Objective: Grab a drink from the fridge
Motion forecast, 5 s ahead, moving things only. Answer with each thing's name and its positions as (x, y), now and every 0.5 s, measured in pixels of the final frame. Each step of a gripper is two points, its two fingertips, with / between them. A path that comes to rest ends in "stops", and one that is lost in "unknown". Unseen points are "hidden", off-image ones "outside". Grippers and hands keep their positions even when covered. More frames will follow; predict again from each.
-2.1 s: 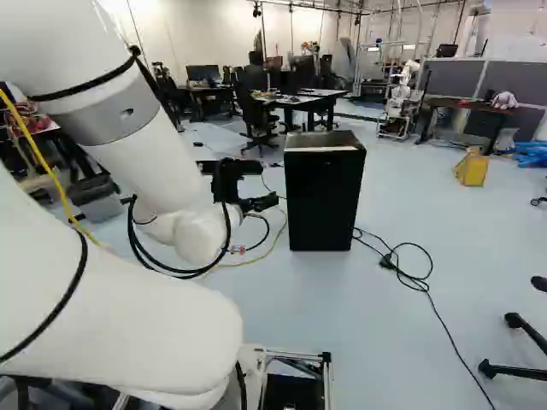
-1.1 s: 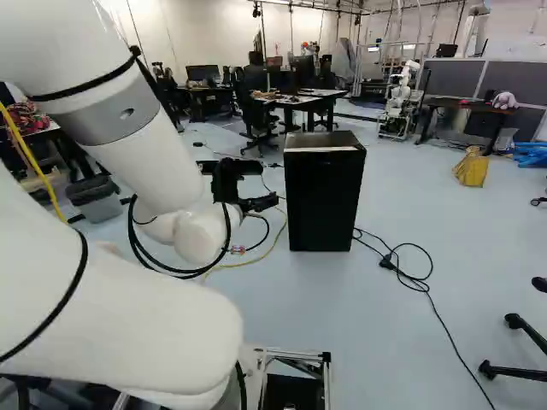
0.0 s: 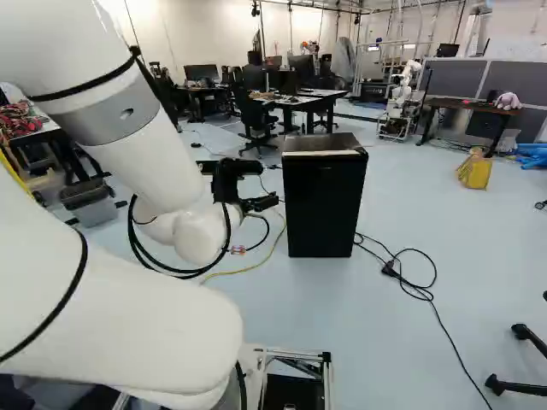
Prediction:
black mini fridge door: (323, 206) (323, 209) (321, 213) (311, 217) (310, 220) (309, 224) (309, 227) (309, 230) stops

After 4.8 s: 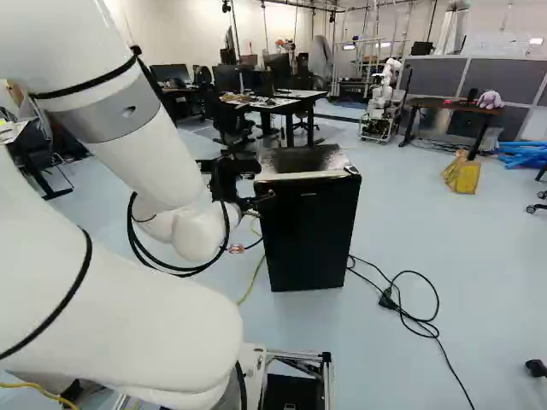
robot's right gripper: (234, 193)/(272, 194) (231, 190)/(268, 192) (227, 188)/(264, 193) (226, 193)/(262, 199) (226, 196)/(260, 204) (227, 195)/(258, 203) (228, 192)/(257, 201) (229, 190)/(256, 198) (235, 189)/(258, 200) (242, 186)/(263, 200) (245, 185)/(265, 200)

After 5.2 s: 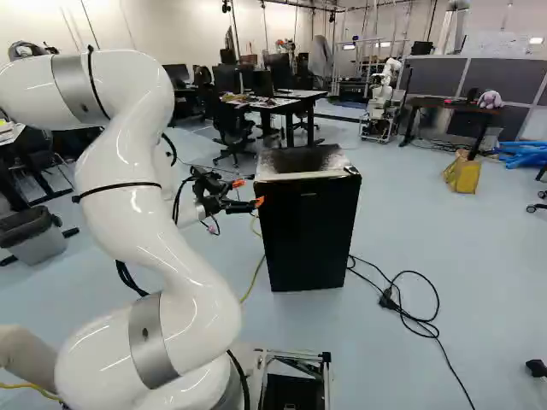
black mini fridge door: (308, 233) (308, 233) (308, 233) (308, 233) (308, 233) (308, 233) (308, 233) (308, 233) (308, 237) (309, 242) (311, 247)
robot's right gripper: (246, 185)/(265, 200) (249, 184)/(268, 199) (250, 186)/(270, 201) (252, 188)/(272, 203) (254, 189)/(274, 204) (254, 187)/(274, 202) (254, 187)/(274, 201) (258, 187)/(277, 202) (260, 189)/(280, 205) (262, 194)/(282, 209) (263, 199)/(285, 214)

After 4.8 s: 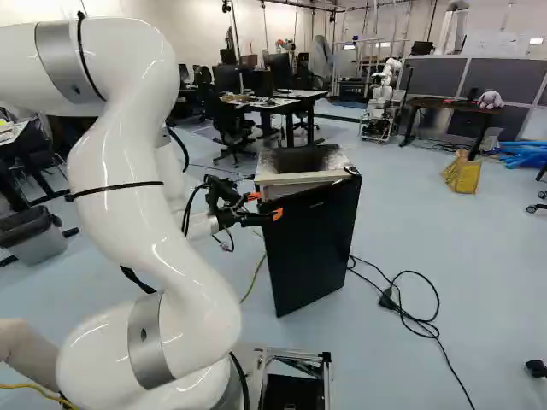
black mini fridge door: (310, 245) (312, 249) (313, 251) (314, 251) (317, 255) (321, 259) (329, 264) (337, 267) (344, 268) (351, 269) (360, 270)
robot's right gripper: (263, 197)/(284, 212) (265, 203)/(287, 218) (269, 209)/(292, 225) (275, 217)/(299, 233) (282, 224)/(307, 242) (292, 231)/(317, 252) (307, 241)/(331, 267) (324, 247)/(345, 281) (340, 246)/(355, 286) (357, 246)/(367, 288) (374, 245)/(380, 290)

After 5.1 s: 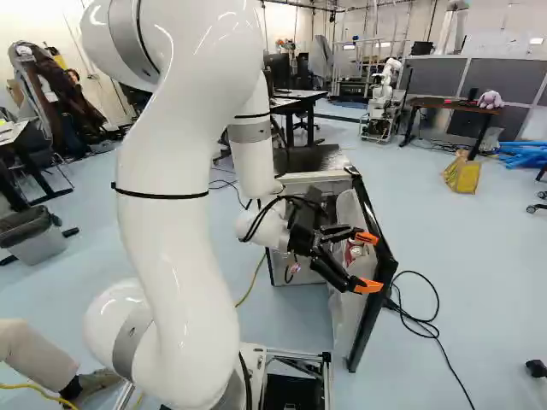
black mini fridge door: (362, 270) (372, 270) (380, 269) (385, 268) stops
robot's right gripper: (378, 245)/(383, 290) (396, 245)/(397, 290) (414, 245)/(412, 291) (427, 245)/(422, 291) (413, 238)/(420, 283) (390, 229)/(410, 269) (357, 220)/(386, 251) (323, 211)/(356, 232) (302, 208)/(336, 222) (289, 213)/(323, 223) (289, 221)/(322, 231)

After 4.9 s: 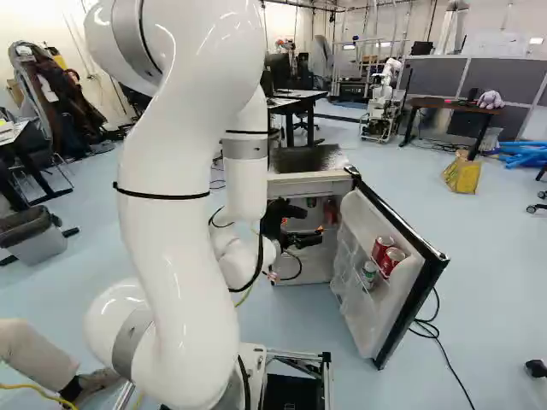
robot's right gripper: (289, 220)/(322, 230) (290, 225)/(322, 235) (291, 228)/(321, 237) (291, 229)/(321, 238) (295, 231)/(322, 239) (297, 232)/(324, 239) (298, 229)/(323, 236) (299, 225)/(324, 231) (301, 220)/(326, 227) stops

